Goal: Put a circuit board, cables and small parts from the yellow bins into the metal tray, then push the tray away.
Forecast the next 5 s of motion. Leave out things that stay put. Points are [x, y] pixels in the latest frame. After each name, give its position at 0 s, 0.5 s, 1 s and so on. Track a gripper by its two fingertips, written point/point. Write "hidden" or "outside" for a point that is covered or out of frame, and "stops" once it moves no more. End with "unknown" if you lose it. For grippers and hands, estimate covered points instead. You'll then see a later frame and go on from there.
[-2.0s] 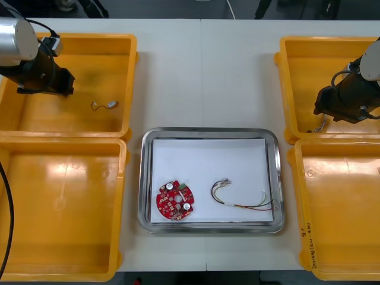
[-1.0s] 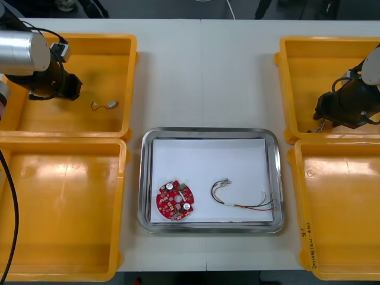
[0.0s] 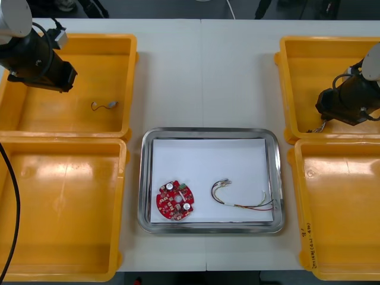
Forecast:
gray cable bundle: [332, 107] [337, 98] [342, 89] [347, 80] [324, 80] [321, 78] [322, 78] [322, 78] [322, 78] [318, 82] [295, 102]
robot's left gripper: [70, 89]/[66, 88] [61, 78]/[57, 77] [83, 76]/[79, 75] [133, 105]/[129, 104] [154, 129]/[149, 128] [167, 144]/[163, 143] [173, 156]/[169, 155] [177, 162]/[173, 161] [183, 164]/[165, 159] [175, 154]/[156, 150] [156, 131]/[136, 130]
robot's right gripper: [321, 118]/[321, 119] [327, 115]/[327, 115] [339, 108]/[340, 108] [338, 86]/[338, 86] [313, 86]/[314, 86] [312, 84]/[312, 84] [312, 84]/[313, 84] [312, 84]/[313, 84] [313, 83]/[313, 83] [312, 84]/[313, 84] [286, 106]/[287, 106]

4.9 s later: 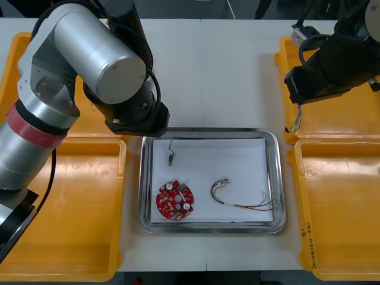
small gray part with wire: [107, 106] [107, 106] [107, 106] [107, 106] [107, 106] [107, 106] [107, 106] [107, 106] [105, 106] [97, 105] [82, 105]
gray cable bundle: [300, 97] [274, 122] [263, 131] [248, 145] [245, 155] [240, 157] stops
robot's left gripper: [160, 136]/[140, 134] [132, 103]/[112, 103] [100, 93]/[79, 92] [87, 101]/[67, 100] [93, 99]/[73, 98] [101, 106]/[82, 106] [106, 111]/[88, 110] [99, 110]/[98, 110] [97, 110]/[97, 110] [89, 108]/[89, 108] [65, 106]/[65, 105]
robot's right gripper: [291, 101]/[292, 101] [271, 124]/[271, 124] [261, 133]/[261, 132] [245, 143]/[245, 143] [243, 156]/[243, 155] [235, 158]/[235, 158] [234, 157]/[234, 157] [234, 163]/[235, 152] [235, 167]/[235, 148] [240, 169]/[243, 150] [244, 149]/[254, 132]

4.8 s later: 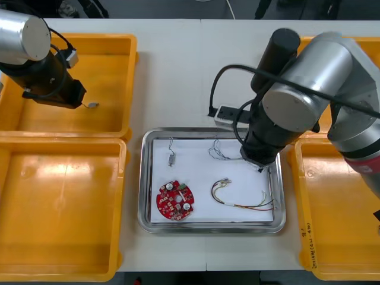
small gray part with wire: [87, 105] [75, 105] [69, 105] stops
robot's left gripper: [75, 106]/[75, 106] [59, 104]/[59, 104] [67, 106]/[50, 101] [67, 103]/[49, 98] [65, 99]/[47, 95] [74, 93]/[56, 91] [83, 94]/[66, 92] [87, 103]/[70, 100] [90, 103]/[73, 100] [90, 105]/[73, 103] [86, 105]/[78, 104]
robot's right gripper: [246, 159]/[253, 141] [260, 132]/[275, 120] [305, 104]/[326, 98] [357, 108]/outside outside outside outside [376, 143]/outside [377, 151]/outside [379, 152]/outside outside

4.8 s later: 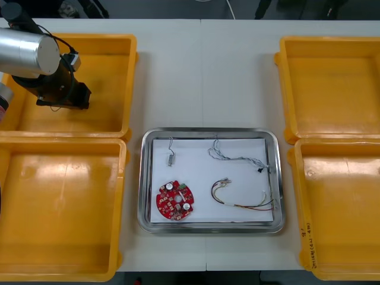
small gray part with wire: [69, 106] [70, 103] [71, 101] [72, 99] [71, 92] [98, 86] [130, 99] [161, 116] [186, 131] hidden hidden
robot's left gripper: [90, 106]/[73, 104] [83, 104]/[80, 104] [84, 104]/[81, 104] [81, 97]/[78, 97] [80, 92]/[76, 91] [106, 85]/[103, 85] [140, 87]/[136, 87] [179, 111]/[175, 111] [194, 135]/[191, 135] [190, 157]/[187, 157] [190, 159]/[187, 159]

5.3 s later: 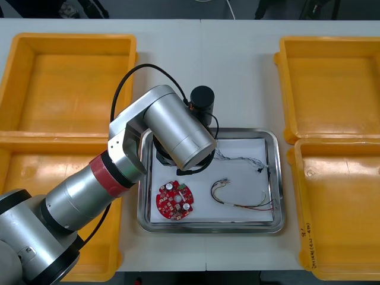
robot's left gripper: [190, 159]/[187, 159] [198, 160]/[179, 159] [198, 159]/[179, 158] [181, 152]/[161, 152] [149, 122]/[127, 125] [103, 104]/[82, 105] [70, 106]/[48, 107] [42, 131]/[19, 130] [29, 151]/[6, 150] [29, 164]/[6, 162] [29, 164]/[6, 162]
robot's right gripper: outside outside outside outside outside outside [352, 150]/[374, 148] [297, 154]/[315, 146] [260, 175]/[274, 161] [234, 197]/[244, 178] [223, 220]/[230, 199]

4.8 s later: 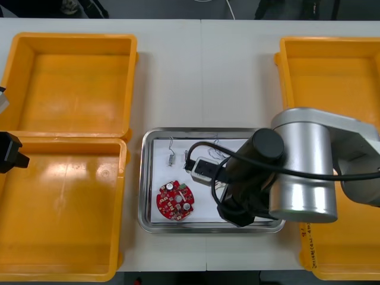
small gray part with wire: [171, 155] [171, 155] [171, 155] [171, 155] [171, 155] [171, 155] [172, 154] [174, 151] [177, 149] [175, 145] [173, 139]
small gray part with wire: [186, 160] [186, 160] [186, 160] [186, 160] [186, 160] [186, 160] [187, 159] [190, 157] [192, 156] [190, 151] [188, 144]
gray cable bundle: [237, 156] [237, 156] [237, 156] [237, 156] [237, 156] [237, 156] [238, 156] [239, 157] [241, 157] [239, 152] [238, 144]
metal tray: [211, 180] [211, 180] [211, 180] [211, 180] [211, 180] [211, 180] [211, 179] [213, 179] [214, 178] [212, 172] [211, 164]
round red circuit board: [175, 201] [175, 201] [175, 201] [175, 201] [175, 201] [175, 201] [175, 200] [176, 197] [177, 194] [175, 190] [175, 183]
multicolored cable bundle: [240, 197] [240, 197] [240, 197] [240, 197] [240, 197] [240, 197] [240, 197] [241, 197] [242, 197] [240, 191] [239, 183]
robot's right gripper: [224, 211]/[232, 190] [223, 222]/[230, 201] [212, 225]/[218, 204] [213, 242]/[217, 220] [209, 244]/[211, 222] [210, 242]/[212, 221] [209, 242]/[211, 220] [209, 234]/[209, 228] [208, 231]/[209, 224] [206, 227]/[207, 221] [207, 217]/[208, 211]

